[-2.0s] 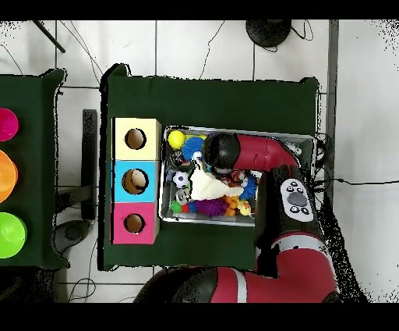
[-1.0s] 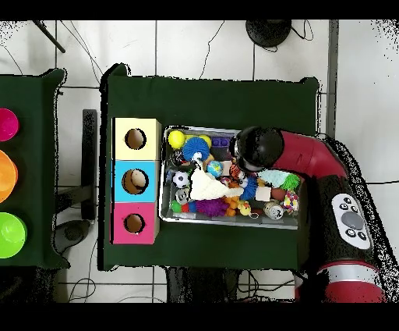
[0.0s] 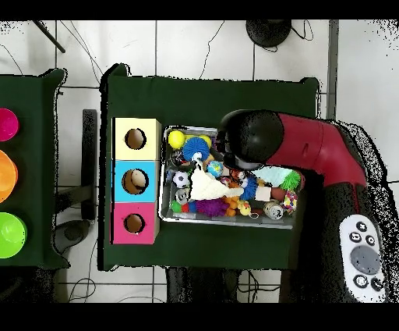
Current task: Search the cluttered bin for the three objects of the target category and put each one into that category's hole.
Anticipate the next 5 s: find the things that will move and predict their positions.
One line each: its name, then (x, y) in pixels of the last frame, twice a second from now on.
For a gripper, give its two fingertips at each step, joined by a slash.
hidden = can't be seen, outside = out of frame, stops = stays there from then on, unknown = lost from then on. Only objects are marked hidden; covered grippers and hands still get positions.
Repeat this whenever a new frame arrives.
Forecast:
gripper: (239, 143)/(239, 143) (220, 147)/(220, 147) (207, 160)/(207, 160) (198, 171)/(198, 171) (175, 184)/(175, 184) (170, 187)/(170, 187) (166, 189)/(166, 189) (151, 188)/(151, 188) (146, 180)/(146, 180) (151, 182)/(151, 182) (141, 182)/(141, 182)

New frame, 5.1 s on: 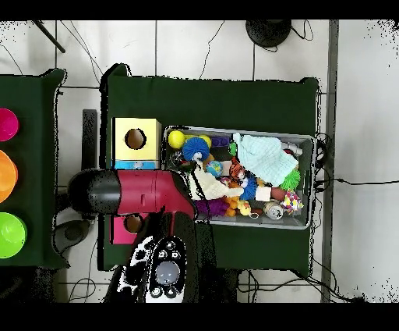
gripper: (139, 182)/(139, 182) (136, 182)/(136, 182) (136, 182)/(136, 182) (135, 182)/(135, 182) (138, 184)/(138, 184) (147, 172)/(147, 172) (146, 172)/(146, 172) (140, 171)/(149, 172) (140, 172)/(149, 172) (141, 175)/(146, 176) (133, 174)/(145, 175)

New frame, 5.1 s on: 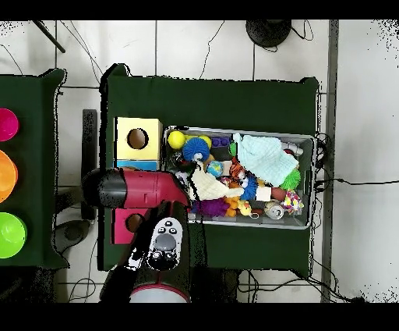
gripper: (133, 174)/(146, 175) (134, 177)/(147, 179) (148, 172)/(162, 175) (180, 150)/(195, 154) (221, 144)/(235, 149) (241, 140)/(254, 145) (237, 136)/(251, 140) (228, 139)/(241, 143) (219, 145)/(232, 147) (206, 149)/(219, 151) (189, 154)/(202, 155)

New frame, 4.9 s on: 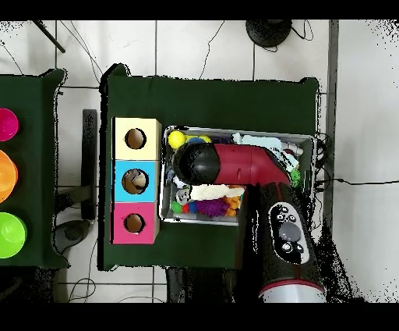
gripper: (196, 152)/(208, 154) (178, 156)/(191, 156) (168, 156)/(180, 155) (167, 157)/(180, 156) (167, 160)/(179, 160) (171, 160)/(183, 160) (179, 159)/(191, 159) (179, 159)/(192, 159) (175, 162)/(188, 162) (174, 164)/(186, 164) (173, 165)/(185, 165)

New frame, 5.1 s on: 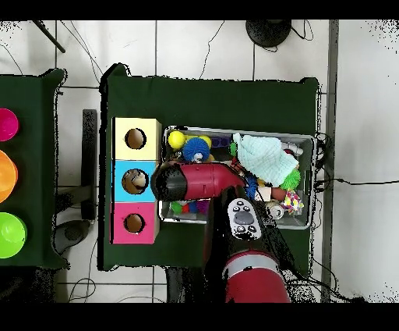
gripper: (172, 166)/(184, 166) (163, 170)/(175, 169) (164, 170)/(176, 169) (164, 170)/(176, 169) (165, 169)/(176, 169) (165, 169)/(177, 169) (175, 167)/(187, 168) (186, 163)/(198, 164) (185, 170)/(197, 171) (178, 181)/(189, 181) (170, 189)/(181, 189)

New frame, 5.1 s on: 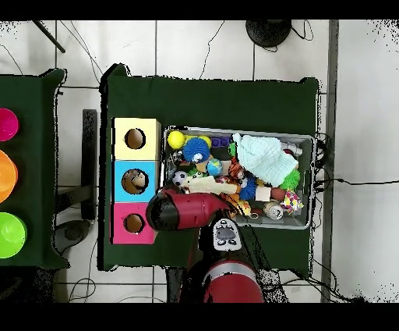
cream cloth: (209, 187) (209, 186) (209, 185) (208, 185) (206, 189) (204, 189) stops
blue spiky ball: (196, 150) (196, 150) (198, 150) (198, 150) (199, 151) (202, 151) (204, 151) (204, 151) (209, 150) stops
gripper: (170, 189)/(181, 189) (171, 189)/(182, 188) (172, 184)/(183, 185) (172, 184)/(183, 184) (170, 180)/(181, 180) (169, 170)/(181, 171) (170, 166)/(181, 167) (170, 166)/(181, 167) (170, 162)/(182, 163) stops

